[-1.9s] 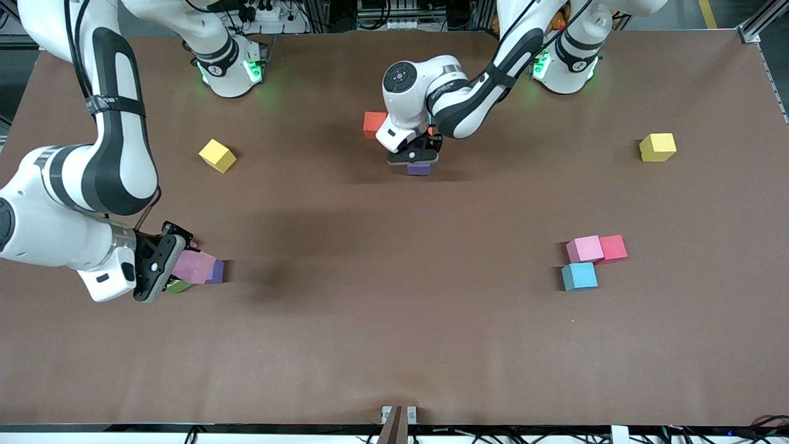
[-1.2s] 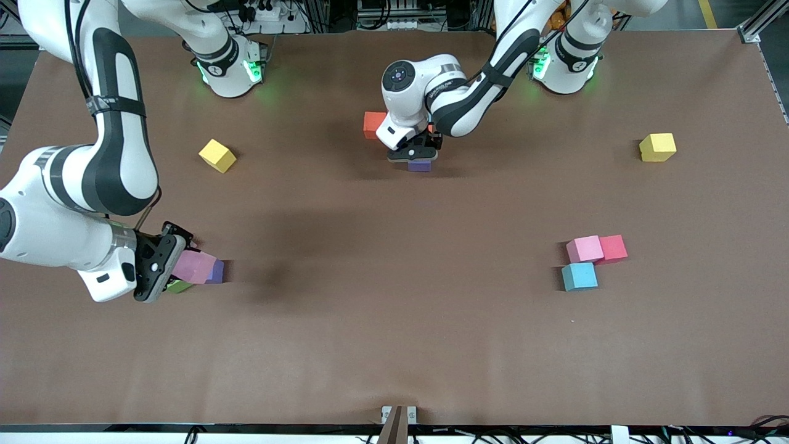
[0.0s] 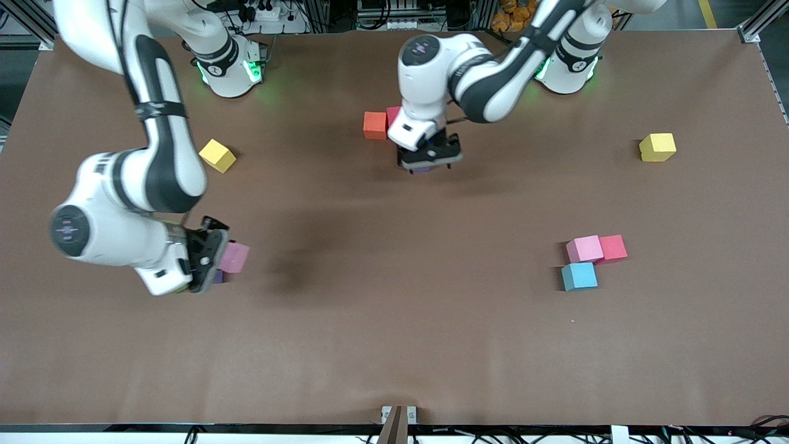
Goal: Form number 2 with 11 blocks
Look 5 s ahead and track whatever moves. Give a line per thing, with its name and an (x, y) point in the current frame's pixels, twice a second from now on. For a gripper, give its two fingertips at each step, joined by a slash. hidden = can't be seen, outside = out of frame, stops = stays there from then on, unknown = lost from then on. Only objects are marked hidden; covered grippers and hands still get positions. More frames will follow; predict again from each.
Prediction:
pink block: (231, 257) (288, 235) (335, 214) (360, 197) (383, 177) (392, 168) (396, 165) (397, 163) (398, 160) (398, 159) (394, 166)
light blue block: (579, 276) (579, 276) (579, 276) (579, 276) (579, 276) (579, 276) (579, 276) (578, 275) (562, 267) (552, 261) (545, 258)
robot's left gripper: (411, 170)/(445, 165) (463, 219)/(498, 209) (542, 254)/(580, 247) (584, 278)/(617, 271) (572, 285)/(607, 282) (564, 282)/(598, 280) (564, 279)/(595, 277) (570, 278)/(590, 276) (556, 269)/(577, 266) (546, 263)/(566, 257) (539, 262)/(557, 254)
robot's right gripper: (220, 266)/(230, 242) (280, 245)/(286, 222) (331, 222)/(335, 201) (356, 204)/(358, 185) (381, 182)/(383, 164) (390, 176)/(393, 159) (395, 172)/(397, 155) (395, 171)/(398, 155) (392, 170)/(396, 145) (394, 170)/(399, 144) (389, 180)/(397, 153)

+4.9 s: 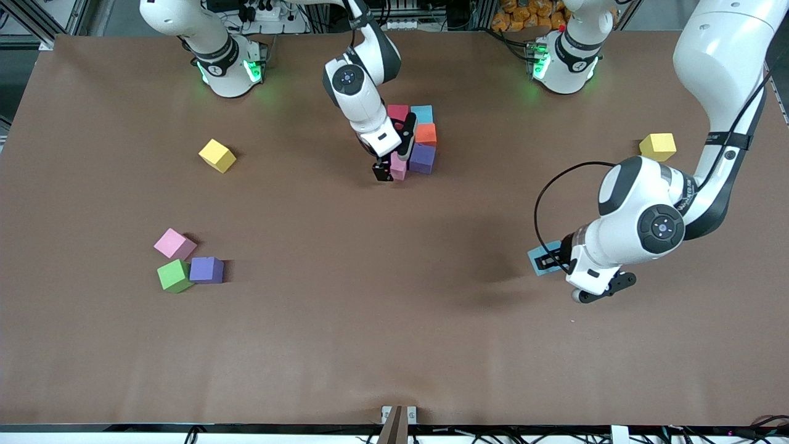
light blue block: (546, 259) (534, 254) (510, 242) (467, 218) (414, 188) (388, 176) (363, 163) (360, 163) (364, 167) (368, 169) (372, 169)
robot's left gripper: (541, 262)/(559, 255) (530, 260)/(548, 249) (511, 251)/(524, 235) (465, 229)/(476, 211) (407, 195)/(415, 176) (369, 174)/(373, 156) (358, 166)/(359, 149) (360, 170)/(360, 154) (365, 175)/(365, 159) (368, 175)/(369, 159) (374, 174)/(375, 158)
robot's right gripper: (390, 179)/(397, 153) (392, 168)/(400, 140) (362, 187)/(375, 157) (265, 243)/(289, 216) (169, 264)/(200, 244) (170, 259)/(204, 250) (189, 261)/(221, 260) (195, 272)/(227, 272) (191, 286)/(224, 286) stops

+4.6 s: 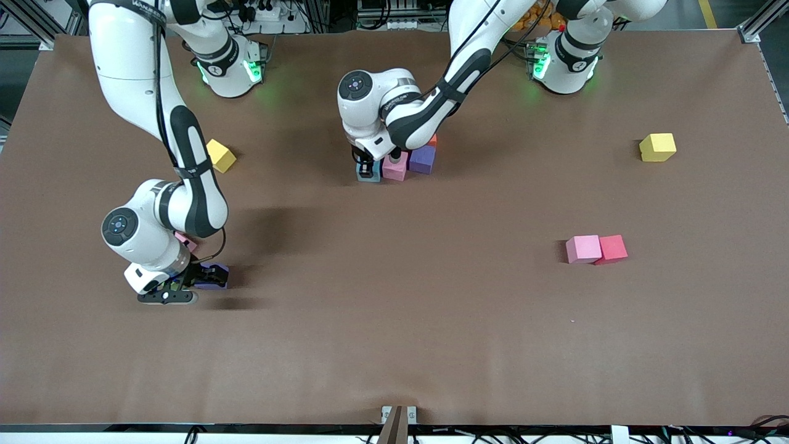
purple block: (212, 276) (213, 276) (215, 275) (217, 275) (240, 270) (267, 262) (287, 255) (305, 248) (323, 241) (336, 236) (363, 220)
robot's left gripper: (369, 175)/(370, 159) (374, 174)/(376, 158) (376, 174)/(377, 159) (381, 176)/(382, 160) (382, 176)/(383, 161) (378, 176)/(379, 160) (378, 176)/(379, 161) (375, 179)/(377, 152) (372, 178)/(374, 150) (401, 195)/(408, 165) (462, 232)/(478, 202)
robot's right gripper: (189, 284)/(221, 284) (190, 282)/(222, 282) (192, 281)/(223, 281) (209, 278)/(228, 277) (231, 274)/(251, 273) (260, 265)/(279, 265) (275, 260)/(293, 261) (294, 252)/(312, 253) (316, 242)/(334, 244) (327, 237)/(345, 240) (355, 221)/(373, 222)

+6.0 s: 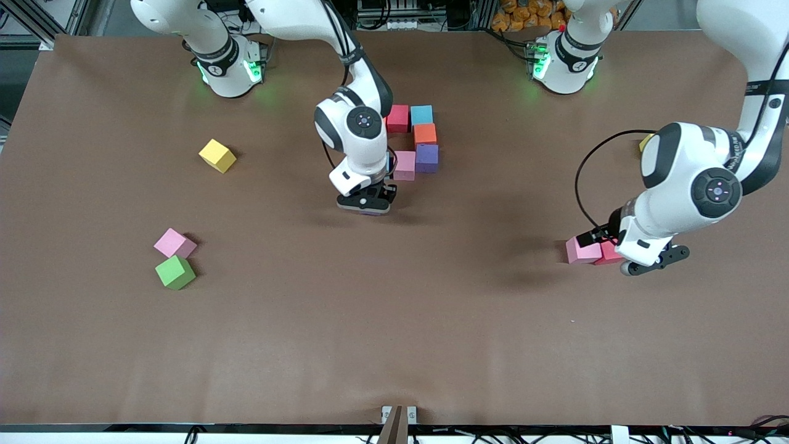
pink block: (584, 249) (584, 249) (584, 249) (584, 249) (584, 249) (584, 249) (584, 249) (583, 250) (582, 250) (555, 251) (524, 251)
robot's left gripper: (582, 242)/(616, 230) (588, 235)/(626, 239) (597, 234)/(633, 247) (587, 236)/(616, 262) (577, 239)/(595, 270) (580, 235)/(593, 266) (587, 232)/(600, 263) (582, 232)/(594, 262) (578, 235)/(589, 265) (575, 244)/(581, 263) (549, 254)/(563, 271)
robot's right gripper: (361, 204)/(379, 206) (367, 197)/(385, 199) (368, 192)/(386, 193) (371, 189)/(389, 190) (368, 188)/(386, 188) (368, 187)/(386, 188) (357, 189)/(388, 191) (341, 197)/(373, 202) (247, 231)/(280, 232) (177, 255)/(213, 247) (156, 277)/(188, 260)

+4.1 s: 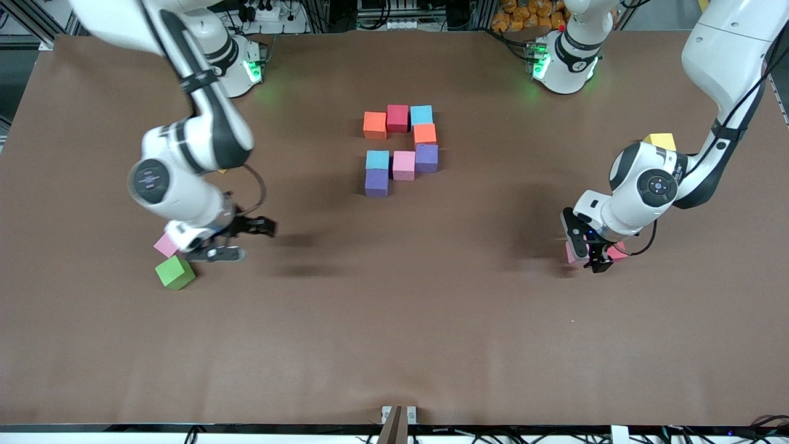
pink block: (582, 250) (551, 251) (520, 251) (488, 251) (443, 240) (410, 227) (395, 220) (389, 216) (384, 212) (381, 209) (379, 207)
green block: (175, 273) (175, 273) (176, 273) (176, 274) (177, 273) (182, 271) (195, 265) (210, 260) (225, 255) (230, 253) (231, 252)
robot's left gripper: (577, 235)/(588, 266) (574, 245)/(581, 264) (537, 254)/(552, 270) (476, 247)/(496, 257) (425, 239)/(447, 243) (393, 229)/(413, 225) (379, 224)/(398, 218) (372, 216)/(391, 212) stops
robot's right gripper: (234, 235)/(268, 235) (171, 260)/(206, 250) (157, 278)/(189, 261) (157, 285)/(188, 266) (160, 285)/(186, 269) (171, 281)/(190, 270) (184, 275)/(205, 267) (199, 267)/(221, 262) (213, 262)/(235, 258) (220, 260)/(242, 257) (219, 260)/(241, 257)

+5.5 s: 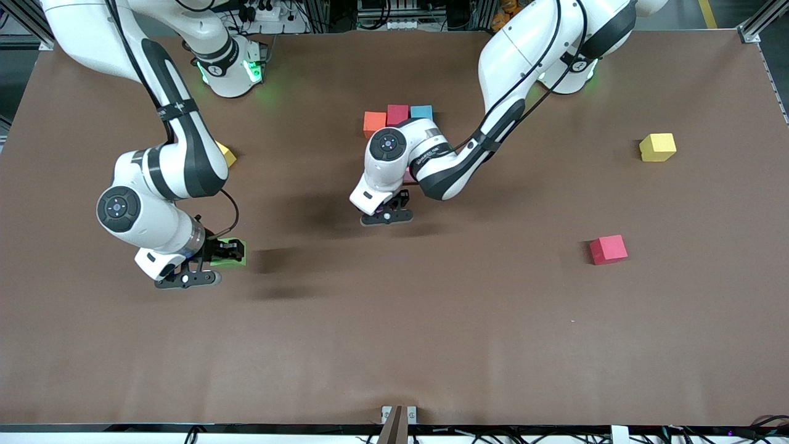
green block: (228, 253) (228, 253) (227, 253) (229, 253) (257, 247) hidden hidden hidden hidden (411, 199) (403, 201)
robot's left gripper: (370, 211)/(389, 209) (369, 210)/(388, 208) (364, 210)/(395, 208) (361, 216)/(393, 213) (406, 235)/(442, 226) (500, 250)/(541, 241) (600, 249)/(640, 247) (589, 241)/(622, 240) (594, 243)/(626, 241) (593, 244)/(625, 240) (590, 249)/(621, 245)
robot's right gripper: (216, 260)/(238, 258) (215, 260)/(237, 258) (215, 260)/(237, 258) (216, 260)/(238, 258) (243, 254)/(265, 251) (310, 239)/(330, 228) (353, 243)/(366, 226) (409, 230)/(417, 210) (409, 226)/(410, 207) (416, 207)/(416, 188) (408, 210)/(407, 192)

